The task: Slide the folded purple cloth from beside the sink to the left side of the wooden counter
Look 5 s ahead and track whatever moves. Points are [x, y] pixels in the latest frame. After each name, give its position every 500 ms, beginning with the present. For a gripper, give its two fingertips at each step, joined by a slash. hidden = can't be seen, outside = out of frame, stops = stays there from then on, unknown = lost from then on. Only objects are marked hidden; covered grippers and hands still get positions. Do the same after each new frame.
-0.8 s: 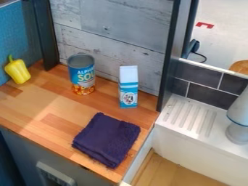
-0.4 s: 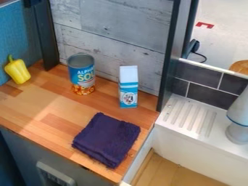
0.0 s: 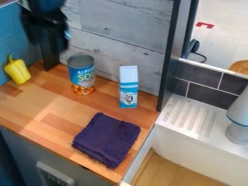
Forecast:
folded purple cloth: [107, 139] [107, 139] [107, 139] [107, 139] [106, 140] [86, 133] [65, 121] [52, 107] [36, 101] [25, 103] [17, 105]
black robot gripper: [34, 43]/[56, 53] [54, 79]/[76, 92] [77, 108]/[98, 121] [91, 124]/[113, 139] [92, 139]/[112, 155] [72, 134]/[92, 147] [52, 124]/[72, 133] [39, 111]/[59, 117] [24, 104]/[45, 110] [10, 96]/[32, 100] [1, 91]/[24, 94]

